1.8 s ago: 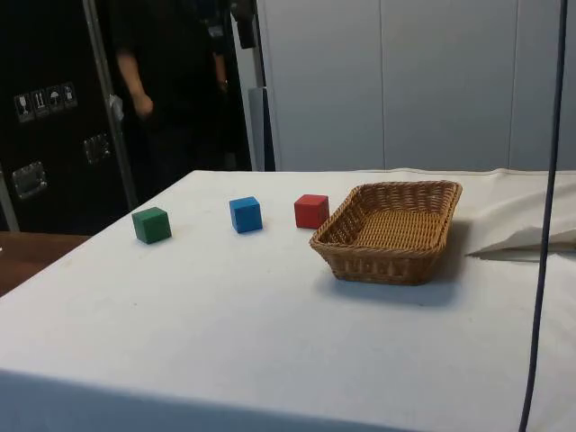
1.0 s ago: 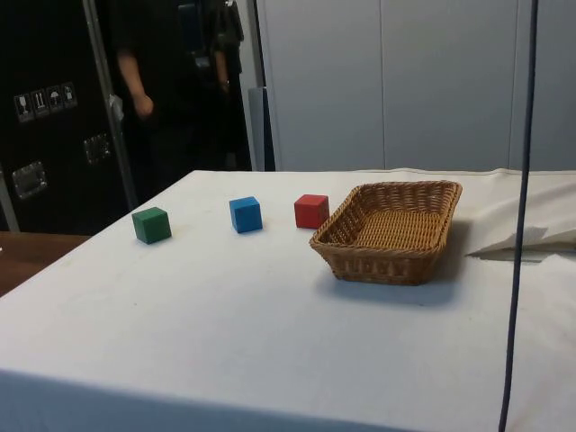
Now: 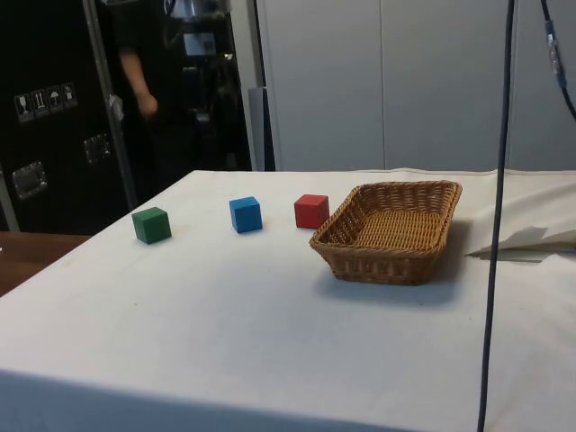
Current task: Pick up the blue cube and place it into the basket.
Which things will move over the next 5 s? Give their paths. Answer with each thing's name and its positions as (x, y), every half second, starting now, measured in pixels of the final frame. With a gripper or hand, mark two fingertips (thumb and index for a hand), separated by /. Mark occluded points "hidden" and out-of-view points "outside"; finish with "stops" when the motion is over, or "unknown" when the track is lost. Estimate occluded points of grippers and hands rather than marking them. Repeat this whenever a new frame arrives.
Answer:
robot gripper: (205, 138)/(206, 119) (212, 158)/(212, 138) (223, 173)/(223, 153) (231, 187)/(230, 166) (238, 200)/(236, 179) (244, 212)/(242, 191) (248, 221)/(244, 199) (249, 224)/(245, 202) stops
human hand on the left: (156, 110)/(151, 118) (154, 109)/(149, 118) (177, 85)/(176, 96) outside outside outside outside outside outside outside outside

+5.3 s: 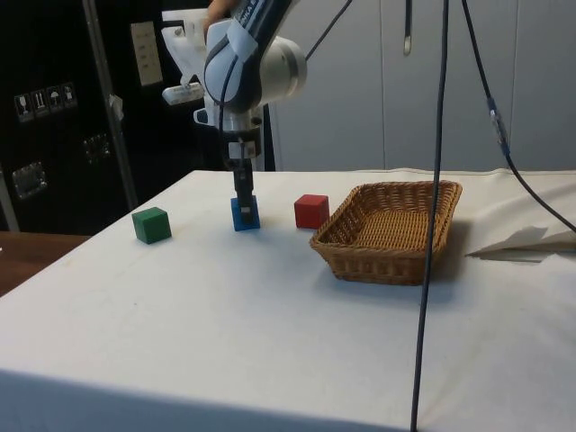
blue cube: (245, 213) (244, 202) (251, 186) (264, 174) (279, 164) (295, 155) (308, 149) (327, 151) (347, 154) (366, 164) (381, 178)
robot gripper: (247, 221)/(245, 209) (245, 210)/(243, 198) (253, 193)/(251, 182) (266, 181)/(264, 171) (280, 172)/(279, 162) (296, 163)/(295, 154) (309, 157)/(308, 148) (329, 159)/(327, 150) (349, 163)/(347, 154) (368, 173)/(366, 163) (383, 189)/(380, 177)

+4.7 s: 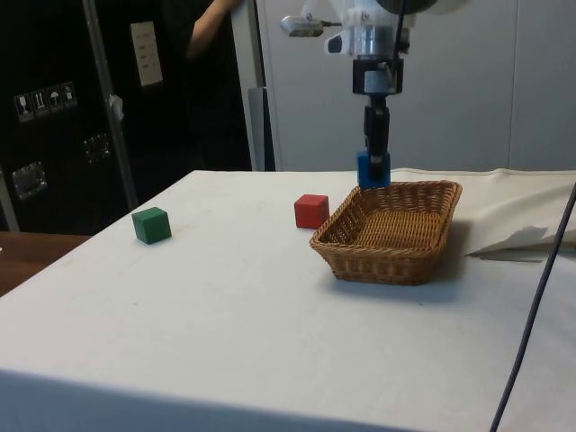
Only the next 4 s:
blue cube: (373, 169) (385, 184) (397, 203) (399, 213) (401, 220) stops
robot gripper: (375, 179)/(373, 168) (388, 195)/(384, 183) (400, 214)/(396, 201) (401, 217)/(395, 199) (399, 215)/(392, 194) (384, 196)/(380, 175) (363, 168)/(360, 150) (339, 145)/(338, 130) (319, 131)/(318, 117)
human hand on the left: outside outside outside outside outside outside (220, 26)/(225, 33) (192, 109)/(190, 118) (167, 104)/(167, 112)

